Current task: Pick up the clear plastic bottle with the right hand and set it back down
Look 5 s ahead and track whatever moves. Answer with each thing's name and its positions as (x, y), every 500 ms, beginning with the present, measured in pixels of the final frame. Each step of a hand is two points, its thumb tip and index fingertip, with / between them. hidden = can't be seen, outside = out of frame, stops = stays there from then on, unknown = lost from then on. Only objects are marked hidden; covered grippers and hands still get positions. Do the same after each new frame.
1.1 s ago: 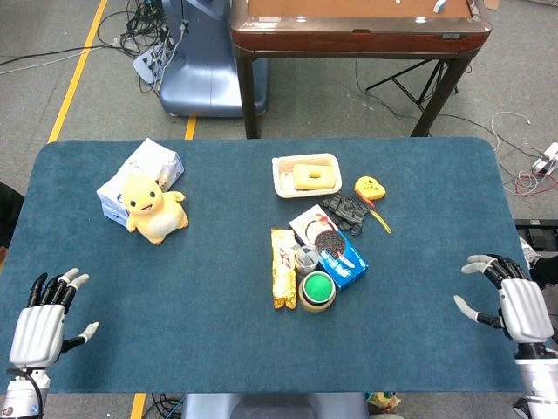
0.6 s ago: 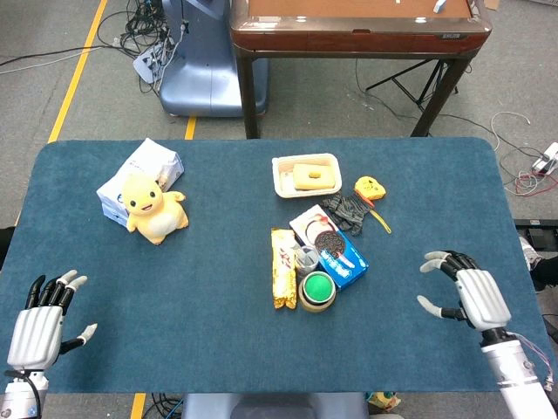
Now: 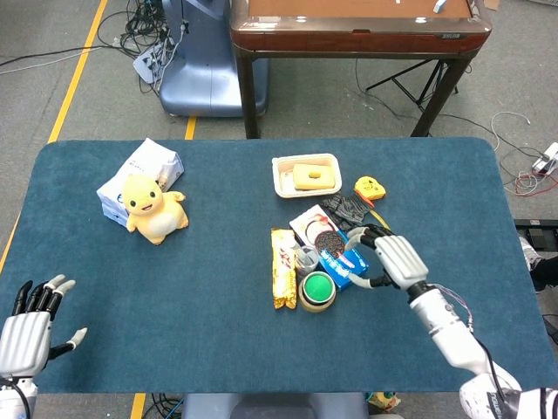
clear plastic tube with white cap: (303, 256) (303, 256) (303, 256) (302, 255) (305, 247) (333, 235) (367, 227) (379, 228) (378, 231) (381, 231) (383, 231)
right robot hand: (350, 276)/(346, 247) (319, 267)/(315, 243) (304, 262)/(300, 244) (301, 257)/(297, 245) (307, 251)/(303, 238) (336, 241)/(331, 228) (370, 232)/(365, 219) (382, 232)/(378, 219) (382, 236)/(378, 223) (384, 236)/(380, 224) (386, 236)/(383, 224)

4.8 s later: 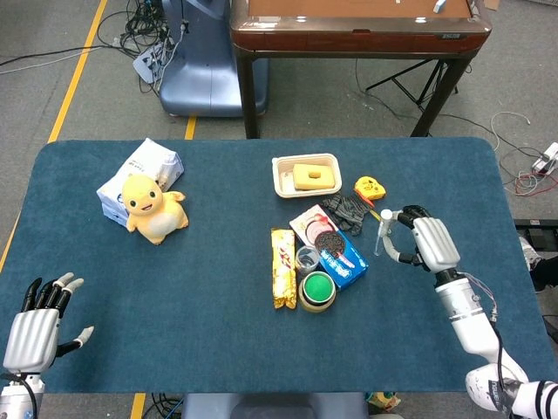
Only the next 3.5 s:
clear plastic tube with white cap: (382, 232) (385, 230) (381, 230) (340, 231) (313, 236) (307, 244) (309, 255) (311, 262)
right robot hand: (385, 237)/(382, 224) (389, 235)/(384, 224) (385, 234)/(380, 223) (345, 235)/(339, 223) (318, 239)/(313, 228) (311, 248)/(307, 233) (310, 263)/(308, 236) (310, 272)/(309, 237)

